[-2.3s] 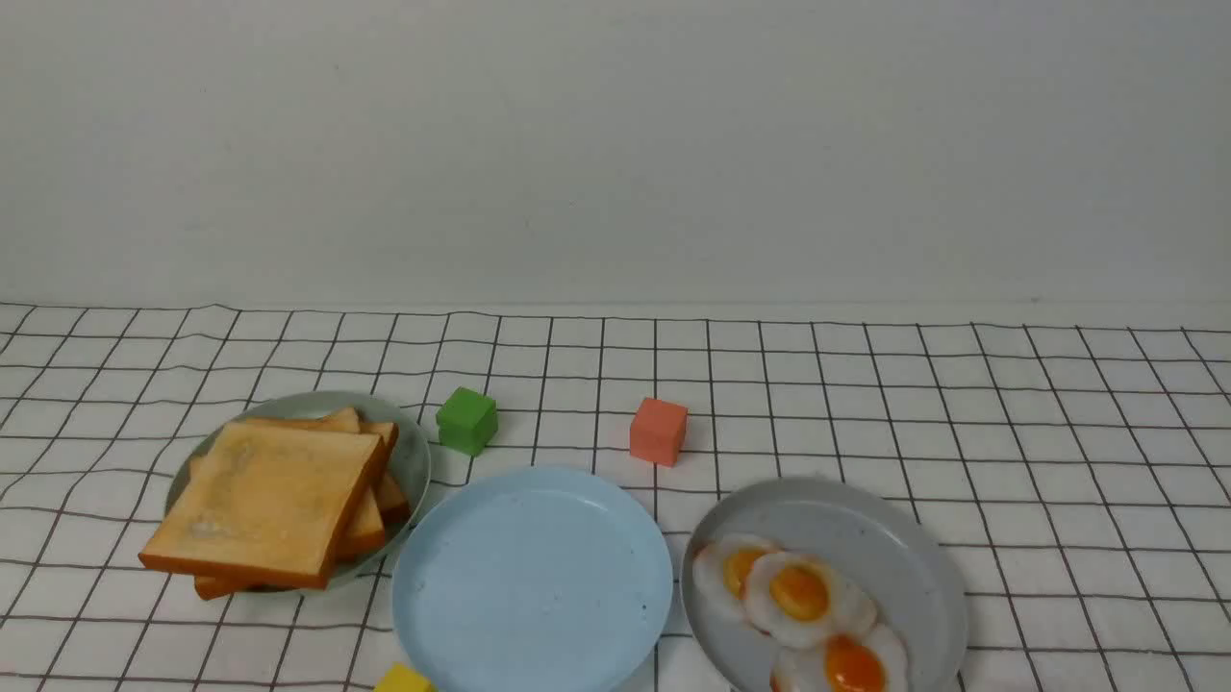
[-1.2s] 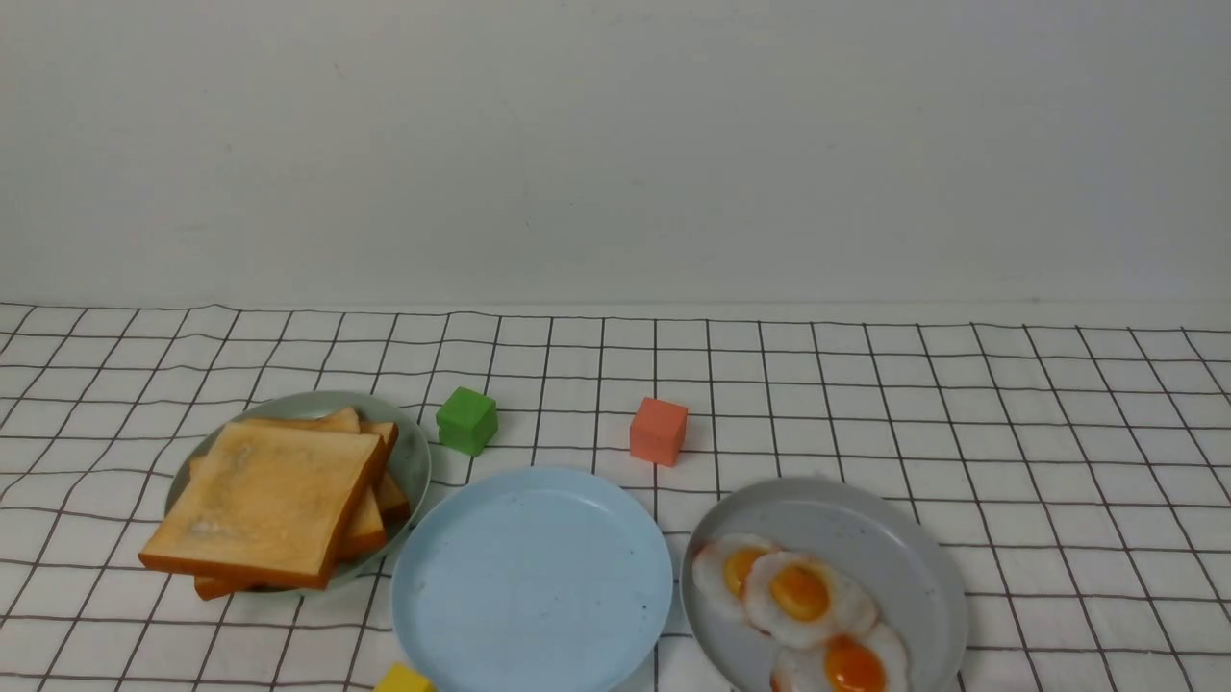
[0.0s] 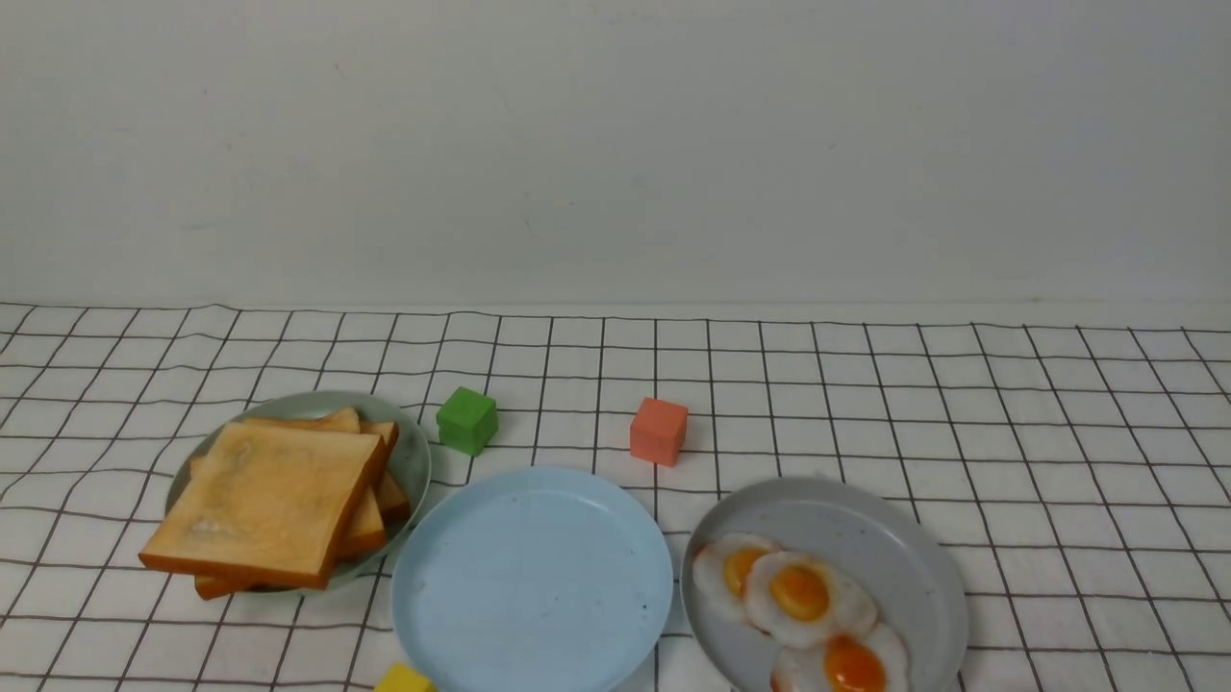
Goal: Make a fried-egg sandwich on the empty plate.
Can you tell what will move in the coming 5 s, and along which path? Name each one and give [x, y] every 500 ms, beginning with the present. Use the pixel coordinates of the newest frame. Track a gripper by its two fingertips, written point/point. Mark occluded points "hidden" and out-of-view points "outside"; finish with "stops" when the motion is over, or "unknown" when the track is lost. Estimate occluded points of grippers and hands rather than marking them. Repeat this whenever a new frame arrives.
toast slice: [267, 502] [267, 502] [267, 502] [267, 502] [267, 502] [267, 502] [266, 479] [263, 450] [332, 424] [513, 522] [537, 563]
robot's left gripper: outside outside outside outside [79, 523]/[130, 497] [120, 523]/[171, 483] [154, 538]/[210, 500] [187, 524]/[200, 516] [235, 433]/[247, 426] [457, 539]/[469, 533] [427, 561]/[484, 534]
robot's right gripper: outside outside outside outside [1117, 541]/[1161, 537] [1014, 619]/[1050, 608] [1020, 653]/[1055, 639] [1039, 686]/[1074, 670] outside/[1080, 687] outside/[1077, 679] [1032, 657]/[1067, 642]

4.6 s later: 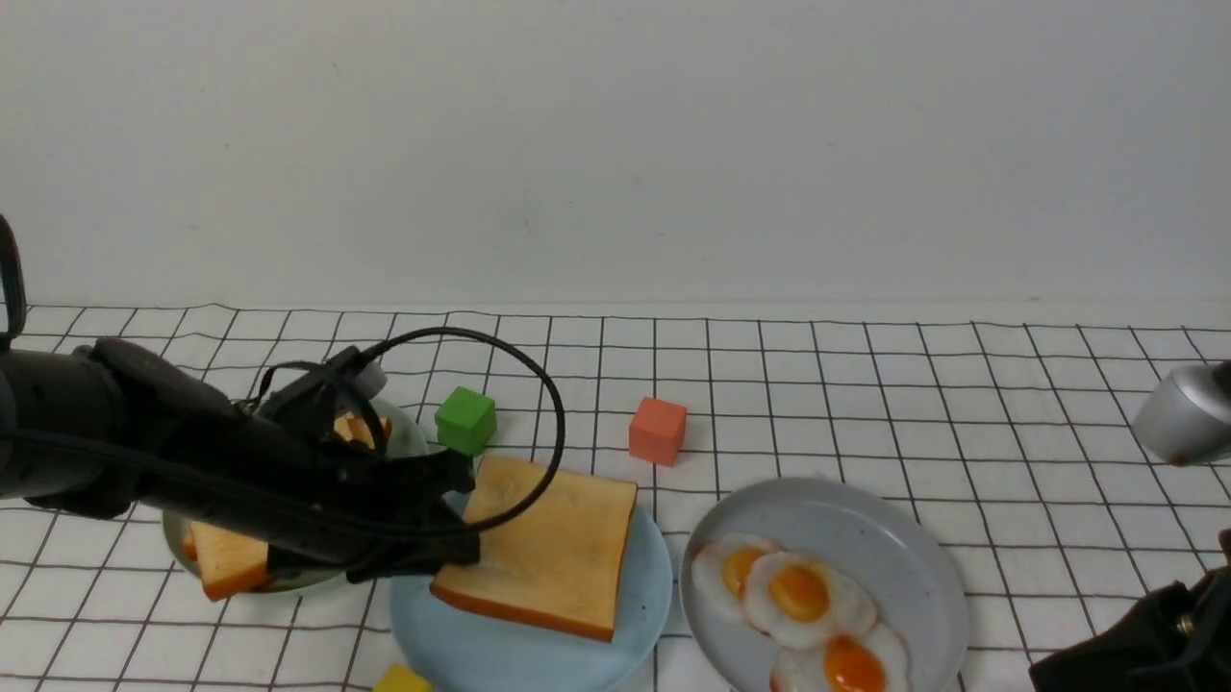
toast slice: [541, 548] [537, 567] [537, 567] [533, 579] stops
robot's left gripper: [461, 555]/[473, 549] [380, 533]/[449, 500] [342, 571]/[416, 598] outside outside stops
robot's right gripper: outside/[1076, 677] [1044, 649]/[1079, 632] [944, 526]/[990, 506] [847, 519]/[882, 493] [812, 550]/[838, 523] [796, 570]/[814, 551] [806, 567]/[806, 567] [834, 544]/[839, 527] [813, 550]/[820, 521] [808, 565]/[815, 540] [819, 546]/[824, 517]

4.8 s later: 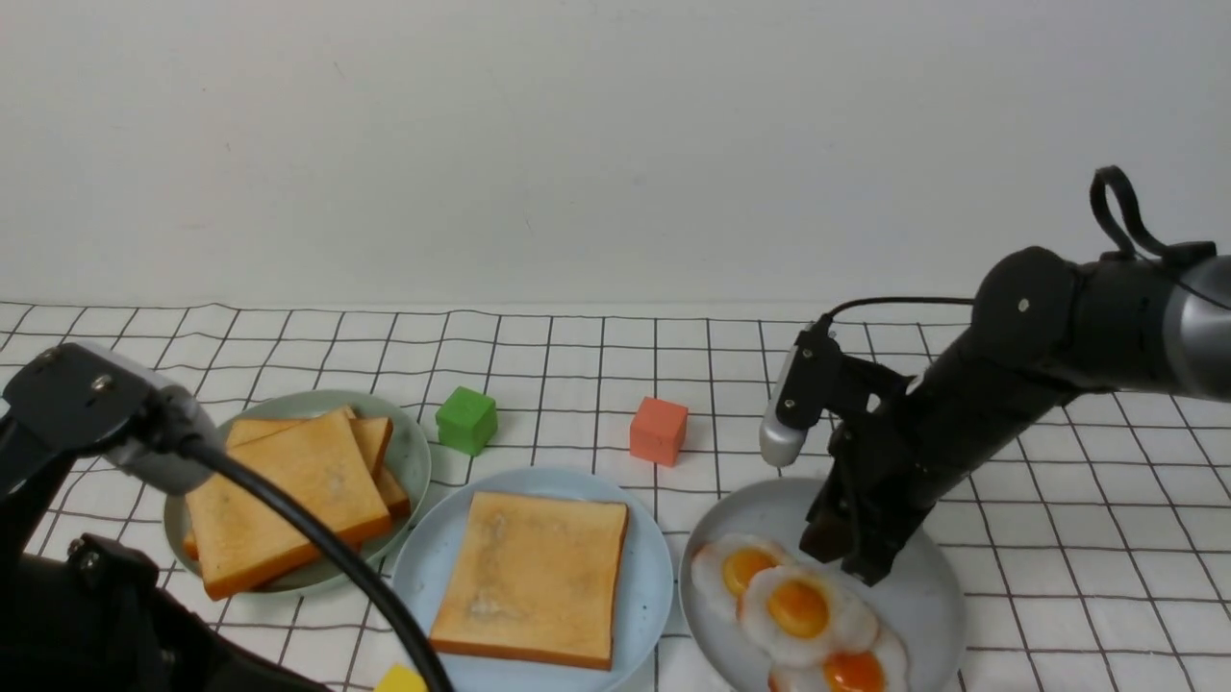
fried egg: [806, 615] [806, 615] [806, 615] [810, 611] [807, 594] [692, 549] [567, 565] [517, 571] stops
robot's left gripper: outside outside outside outside outside outside [300, 655]/[317, 664] [331, 461]/[354, 449] [132, 496]/[185, 452] [186, 531]/[233, 491] [200, 510]/[219, 495]
robot's right gripper: [810, 553]/[817, 526] [823, 559]/[828, 530] [810, 586]/[817, 558] [810, 597]/[814, 579] [820, 553]/[821, 551] [587, 501]/[588, 499] [552, 507]/[581, 471] [836, 397]/[883, 351] [890, 605]/[935, 539] [893, 625]/[937, 556] [894, 628]/[937, 559]

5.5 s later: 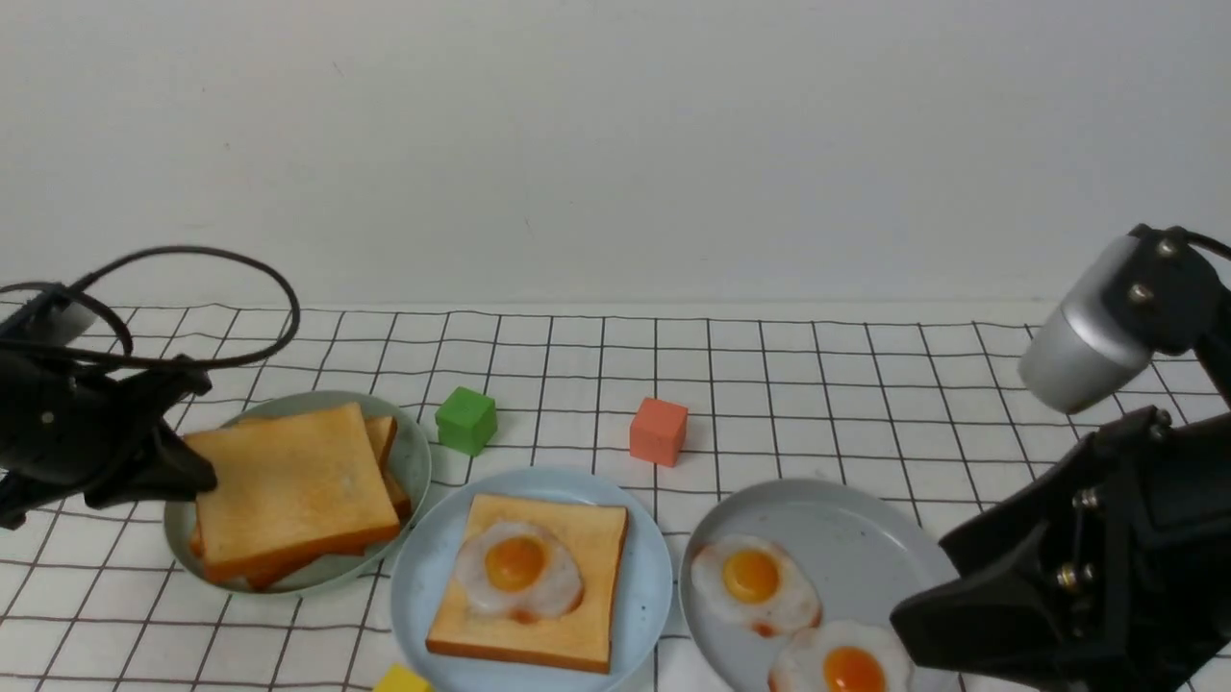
toast slice: [290, 490] [362, 513] [434, 536] [506, 559] stops
robot's left gripper: [204, 482]/[207, 480] [373, 476]/[376, 475] [431, 517]/[437, 516] [404, 541]/[461, 527] [364, 497]/[432, 474] outside outside outside outside outside outside
robot's right gripper: [907, 632]/[949, 560] [926, 650]/[966, 573] [930, 663]/[969, 584] [945, 627]/[956, 606] [942, 517]/[942, 517] [1098, 574]/[1098, 574] [1179, 563]/[1180, 562] [1179, 564]/[1182, 561] [1178, 565]/[1182, 561] [1177, 566]/[1183, 560] [1171, 576]/[1179, 567]

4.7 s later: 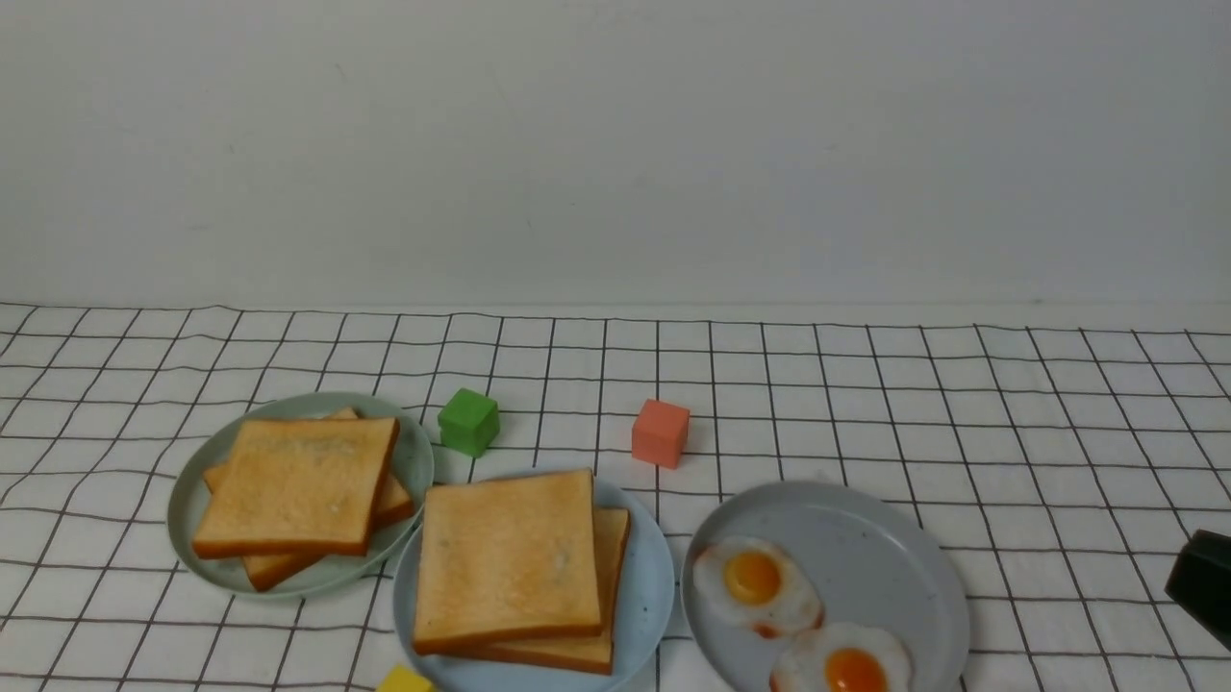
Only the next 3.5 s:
robot's right gripper: [1173, 572]/[1180, 565] [1170, 577]/[1180, 566] [1168, 579]/[1181, 566] outside outside stops

